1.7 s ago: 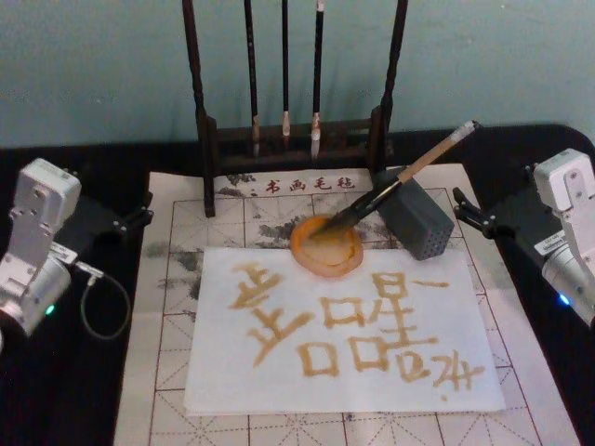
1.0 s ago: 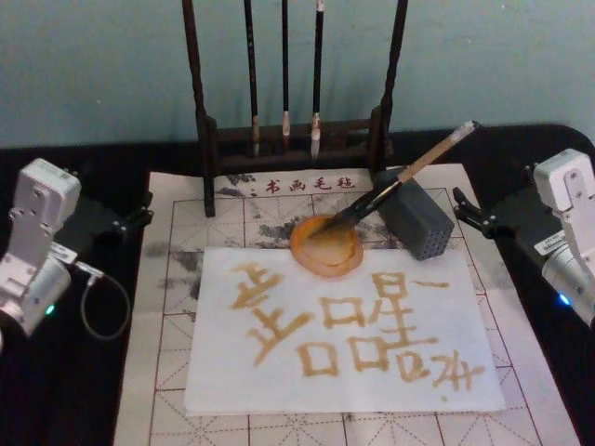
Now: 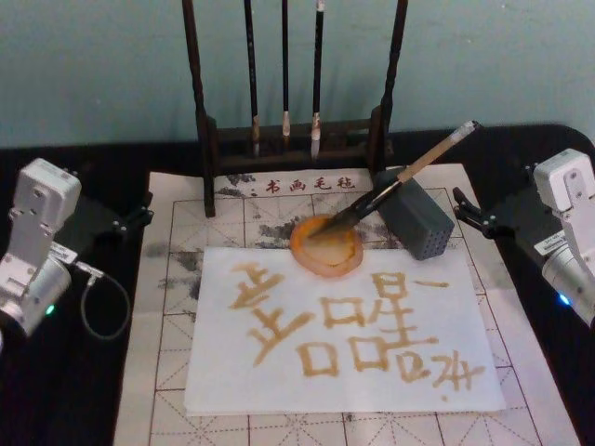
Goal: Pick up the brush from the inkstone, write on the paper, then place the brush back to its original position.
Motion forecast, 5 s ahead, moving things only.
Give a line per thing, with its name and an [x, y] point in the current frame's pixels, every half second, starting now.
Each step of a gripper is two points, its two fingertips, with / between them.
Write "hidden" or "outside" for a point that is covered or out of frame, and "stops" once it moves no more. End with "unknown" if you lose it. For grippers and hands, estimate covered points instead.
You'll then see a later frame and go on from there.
robot's right gripper: [458, 189]/[512, 159] [458, 189]/[512, 159] [459, 187]/[512, 159] [449, 178]/[499, 163] [436, 161]/[479, 168] [427, 145]/[463, 163] [418, 136]/[452, 159] [418, 132]/[450, 158] [412, 135]/[444, 161] [411, 135]/[443, 161] [414, 138]/[439, 157]

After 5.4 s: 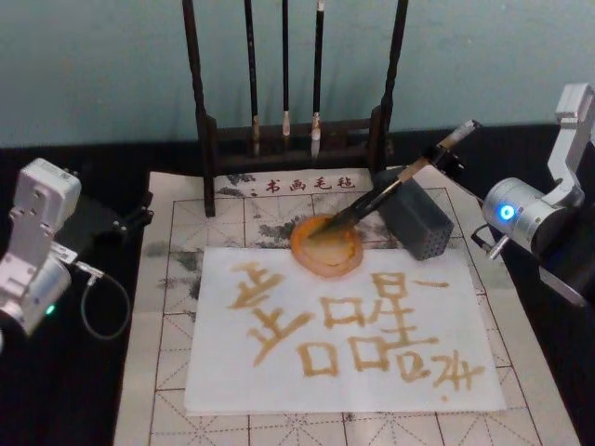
large calligraphy brush with wooden handle: [390, 185] [390, 184] [394, 178] [400, 169] [409, 157] [429, 174] [460, 190] [475, 200] [486, 208] [477, 209] [468, 210]
robot's right gripper: [421, 143]/[433, 153] [425, 146]/[432, 151] [424, 145]/[431, 150] [430, 119]/[438, 122] [432, 103]/[441, 105] [440, 113]/[449, 111] [470, 137]/[481, 133] [488, 144]/[500, 139] [491, 156]/[502, 150] [480, 168]/[492, 160] [468, 164]/[479, 157]

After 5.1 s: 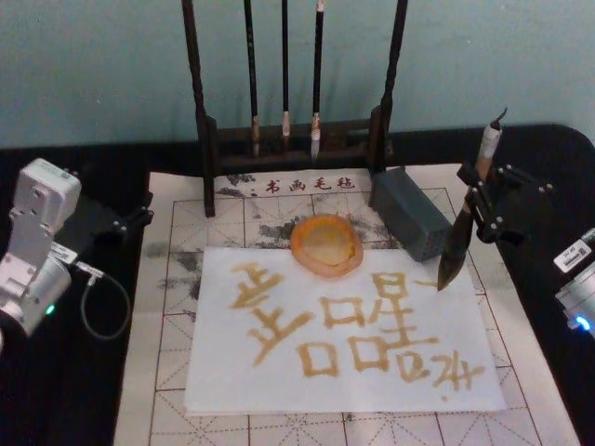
large calligraphy brush with wooden handle: [467, 210] [470, 208] [471, 208] [468, 211] [466, 219] [470, 230] [480, 237] [486, 235] [472, 198] [446, 168] [411, 156]
robot's right gripper: [467, 164]/[478, 157] [471, 162]/[482, 154] [471, 162]/[482, 155] [470, 162]/[481, 155] [467, 176]/[478, 169] [472, 191]/[483, 183] [478, 205]/[489, 197] [494, 188]/[505, 179] [493, 141]/[504, 135] [456, 105]/[467, 103] [428, 92]/[438, 94]

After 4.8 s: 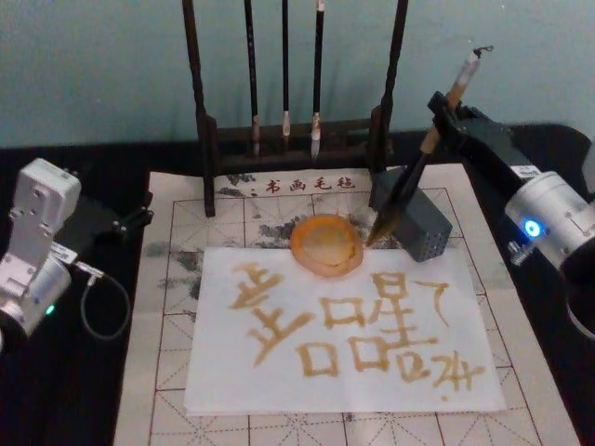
large calligraphy brush with wooden handle: [421, 156] [395, 155] [390, 163] [386, 171] [385, 176] [384, 181] [384, 184] [385, 185] [386, 190] stops
robot's right gripper: [439, 96]/[449, 97] [416, 95]/[426, 98] [410, 112]/[418, 117] [414, 125]/[422, 131] [416, 135]/[424, 141] [416, 143]/[424, 149] [416, 145]/[423, 151] [414, 143]/[425, 151] [405, 136]/[432, 157] [401, 133]/[436, 160] [403, 130]/[438, 158]

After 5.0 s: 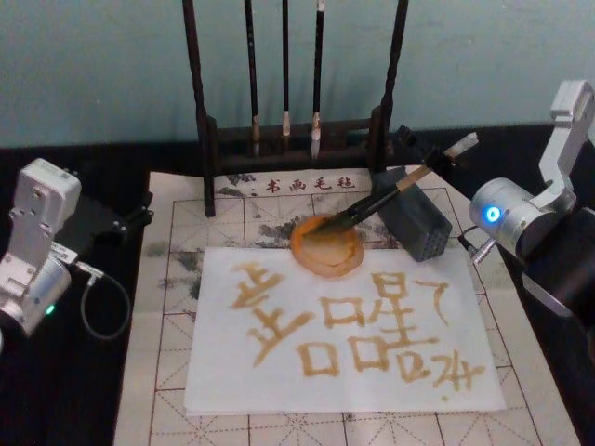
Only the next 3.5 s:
robot's right gripper: [403, 130]/[438, 158] [403, 136]/[438, 164] [406, 142]/[441, 169] [417, 154]/[452, 181] [425, 182]/[465, 197] [401, 231]/[448, 216] [399, 249]/[447, 228] [399, 248]/[447, 227]

